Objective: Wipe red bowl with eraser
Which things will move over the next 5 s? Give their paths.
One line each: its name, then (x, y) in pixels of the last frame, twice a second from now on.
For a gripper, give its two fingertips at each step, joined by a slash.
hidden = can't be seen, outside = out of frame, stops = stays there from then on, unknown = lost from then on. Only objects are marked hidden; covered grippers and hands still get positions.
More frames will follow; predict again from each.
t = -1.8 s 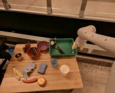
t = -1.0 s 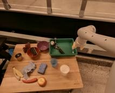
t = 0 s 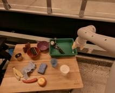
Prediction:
robot's right gripper: (73, 48)/(82, 49) (73, 48)/(82, 48) (65, 44)/(73, 43) (52, 44)/(60, 42) (43, 46)/(52, 43) (43, 46)/(52, 43) (35, 46)/(43, 43) (30, 48)/(38, 45) (30, 48)/(38, 45) (32, 51)/(39, 48) (32, 50)/(40, 48)

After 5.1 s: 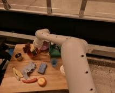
black eraser: (34, 51) (34, 52) (33, 52) (33, 52) (32, 53) (32, 53) (32, 51) (36, 50) (31, 48) (31, 52) (31, 51)
robot's right gripper: (32, 50)/(40, 48) (30, 51)/(38, 49) (30, 52)/(38, 50) (31, 53)/(38, 51) (34, 53)/(35, 52) (34, 52)/(34, 52) (34, 49)/(34, 49) (37, 49)/(38, 48) (33, 46)/(34, 46) (31, 50)/(32, 50) (34, 49)/(35, 49)

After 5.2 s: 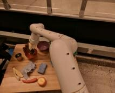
black eraser: (32, 50) (29, 51) (30, 51) (32, 51) (31, 52) (34, 52) (32, 51) (32, 51) (34, 52) (32, 51) (31, 52)
robot's right gripper: (33, 48)/(34, 48) (30, 49)/(31, 49) (33, 51)/(34, 51) (33, 49)/(34, 49) (32, 51)/(33, 51) (35, 51)/(36, 50) (34, 48)/(34, 48) (31, 50)/(32, 50) (35, 51)/(36, 50) (34, 49)/(34, 49) (32, 51)/(33, 51)

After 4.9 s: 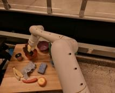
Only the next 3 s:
black eraser: (31, 52) (34, 52) (32, 49) (32, 50) (33, 51) (31, 51) (28, 52)
robot's right gripper: (32, 50)/(32, 50) (35, 51)/(36, 51) (33, 48)/(34, 48) (30, 51)/(31, 50) (35, 50)/(35, 50) (30, 49)/(30, 48) (31, 50)/(31, 50)

